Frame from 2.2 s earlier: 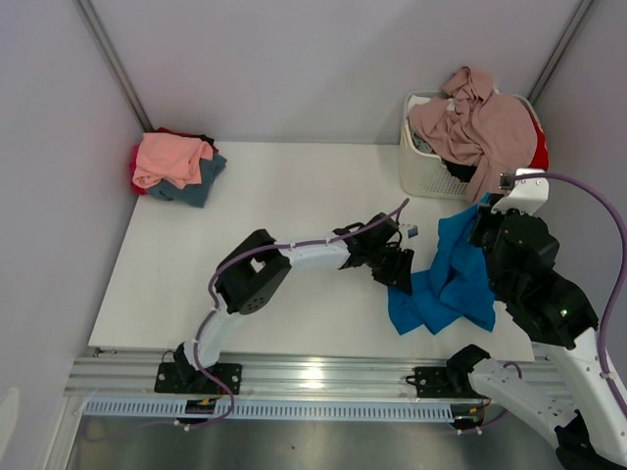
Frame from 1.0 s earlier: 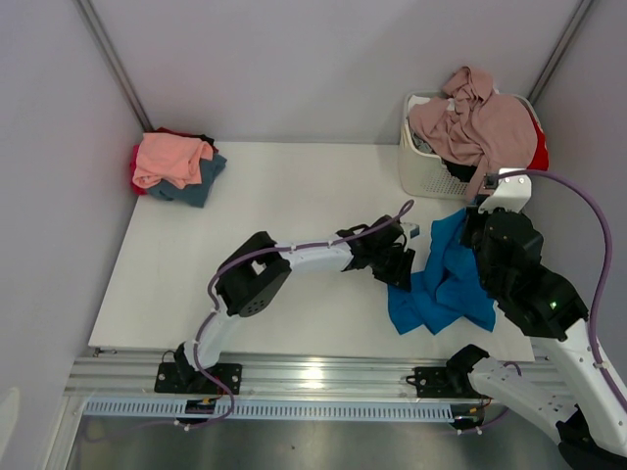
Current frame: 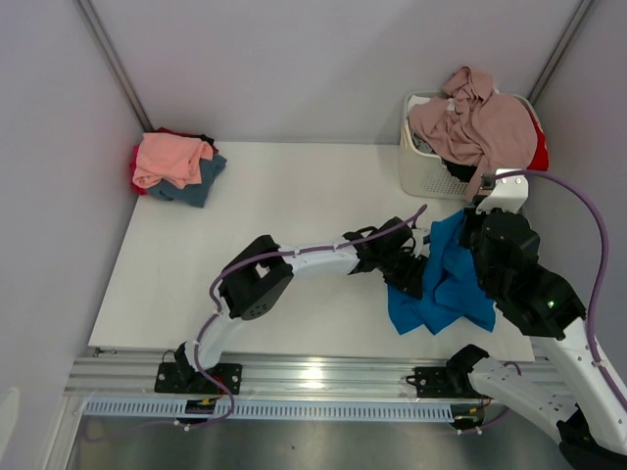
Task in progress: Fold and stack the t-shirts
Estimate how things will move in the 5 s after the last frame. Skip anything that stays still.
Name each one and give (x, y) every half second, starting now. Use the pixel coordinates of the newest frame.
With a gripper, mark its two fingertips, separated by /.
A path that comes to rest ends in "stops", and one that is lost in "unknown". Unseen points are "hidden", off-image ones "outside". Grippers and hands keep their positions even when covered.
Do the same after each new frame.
blue t-shirt: (446, 280) (446, 280) (445, 281) (443, 280) (410, 262) (364, 232) (343, 218) (334, 218) (321, 224) (303, 246) (285, 269)
robot's left gripper: (413, 294)/(422, 299) (413, 296)/(421, 301) (416, 298)/(421, 301) (417, 303)/(417, 303) (378, 259)/(378, 259) (269, 177)/(269, 177) (168, 171)/(168, 171) (161, 172)/(161, 172) (136, 176)/(136, 176) (174, 185)/(174, 185) (195, 192)/(195, 192)
robot's right gripper: (471, 208)/(471, 208) (470, 208)/(470, 208) (468, 209)/(468, 209) (467, 209)/(467, 209) (466, 207)/(466, 207) (479, 196)/(479, 196) (520, 176)/(520, 176) (506, 160)/(506, 160) (507, 153)/(507, 153) (443, 174)/(443, 174) (381, 261)/(381, 261)

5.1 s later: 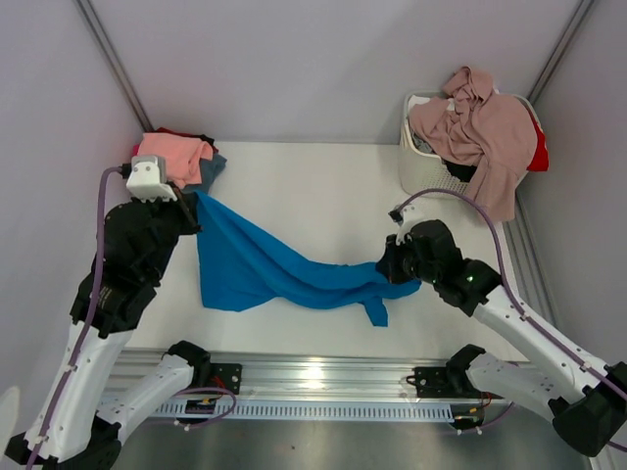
robot's left gripper: (196, 192)/(196, 192) (211, 193)/(211, 193) (215, 194)/(215, 194) (220, 196)/(220, 196) (225, 200)/(225, 200) (227, 200)/(227, 200) (232, 200)/(232, 200) (234, 199)/(234, 199) stops
robot's right gripper: (377, 266)/(377, 266) (350, 317)/(350, 317) (339, 284)/(359, 268) (372, 263)/(395, 258) (380, 280)/(400, 279) (381, 292)/(398, 292) (383, 300)/(398, 300) (385, 296)/(398, 298) (385, 297)/(395, 299) (383, 296)/(391, 298) (384, 294)/(388, 296)

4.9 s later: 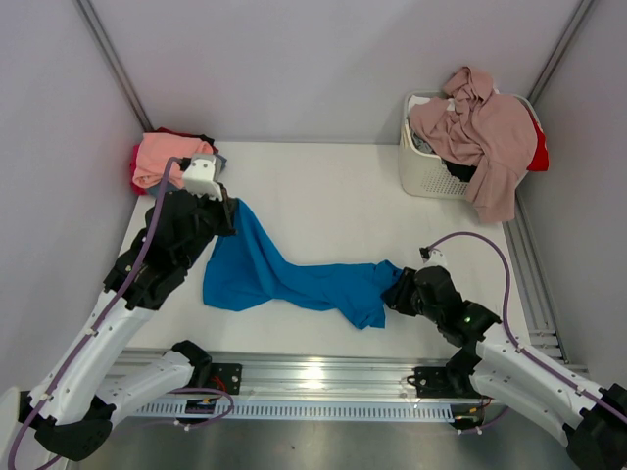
blue t-shirt: (292, 275) (292, 275) (293, 275) (304, 269) (318, 255) (348, 210) (364, 198) (359, 224) (339, 250) (348, 207) (417, 232)
robot's left gripper: (237, 200)/(237, 200) (237, 200)/(237, 200) (238, 201)/(238, 201) (235, 199)/(235, 199) (231, 196)/(231, 196) (172, 167)/(172, 167) (151, 164)/(151, 164) (104, 165)/(104, 165) (215, 173)/(215, 173) (165, 174)/(165, 174) (69, 178)/(69, 178)
robot's right gripper: (382, 294)/(389, 296) (385, 294)/(387, 295) (386, 293)/(386, 293) (399, 246)/(399, 246) (436, 171)/(436, 171) (527, 130)/(527, 130) (619, 115)/(619, 115) outside (480, 139)/(480, 139) (509, 138)/(509, 138) outside

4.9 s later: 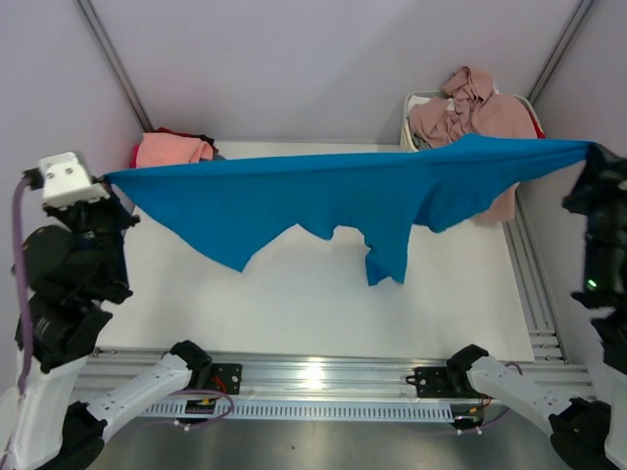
blue t-shirt: (345, 194) (589, 324) (503, 277) (409, 268) (353, 312) (344, 325) (344, 326) (343, 326) (332, 293) (322, 231) (327, 249)
robot's left gripper: (102, 175)/(102, 175) (64, 177)/(64, 177) (185, 183)/(185, 183) (175, 192)/(195, 189) (198, 191)/(230, 189) (276, 232)/(299, 234) (289, 288)/(308, 290) (303, 310)/(309, 312) (298, 263)/(298, 263) (180, 180)/(182, 179) (219, 223)/(219, 223)
robot's right gripper: (603, 143)/(603, 143) outside (468, 158)/(468, 158) (382, 196)/(382, 196) (430, 206)/(430, 206) (440, 204)/(440, 204) (434, 205)/(434, 205) (429, 207)/(429, 207) (430, 207)/(430, 207) (472, 184)/(472, 184) (494, 174)/(494, 174)

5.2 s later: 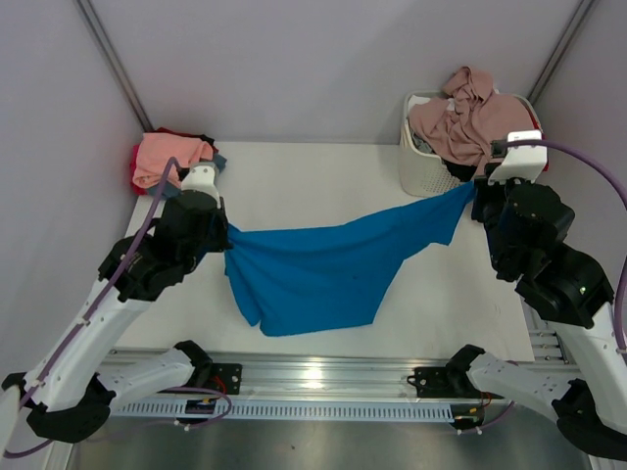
blue t-shirt: (331, 266) (335, 265) (346, 267) (357, 269) stops
robot's left gripper: (225, 225)/(225, 225) (281, 232)/(281, 232) (261, 218)/(261, 218) (271, 236)/(283, 241) (291, 239)/(316, 254) (329, 292)/(342, 311) (369, 306)/(378, 326) (375, 334)/(381, 355) (386, 346)/(391, 367) (386, 337)/(392, 356) (383, 339)/(388, 355)
robot's right gripper: (489, 174)/(489, 174) (483, 175)/(483, 175) (475, 174)/(475, 174) (460, 178)/(460, 178) (455, 182)/(455, 182) (447, 185)/(447, 185) (445, 187)/(445, 187) (446, 192)/(446, 192) (445, 199)/(445, 199) stops

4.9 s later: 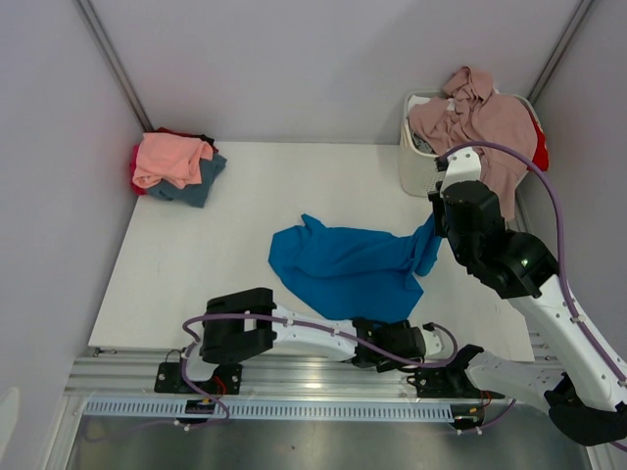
blue t-shirt: (358, 270) (358, 270) (356, 266) (355, 259) (365, 254) (346, 232) (346, 238) (349, 246) (346, 257) (341, 268) (337, 251)
robot's left gripper: (384, 337)/(390, 355) (371, 335)/(374, 343) (360, 323)/(361, 325) (347, 291)/(347, 291) (292, 216)/(292, 216) (169, 192)/(169, 192) (159, 199)/(159, 199) (158, 207)/(158, 207) (174, 204)/(174, 204) (212, 215)/(212, 215) (230, 194)/(230, 194)
robot's right gripper: (445, 203)/(445, 203) (446, 203)/(446, 203) (448, 203)/(448, 203) (452, 202)/(452, 202) (466, 198)/(466, 198) (514, 194)/(514, 194) (541, 165)/(541, 165) (545, 153)/(545, 153) (538, 144)/(538, 144) (433, 177)/(433, 177) (437, 168)/(437, 168)

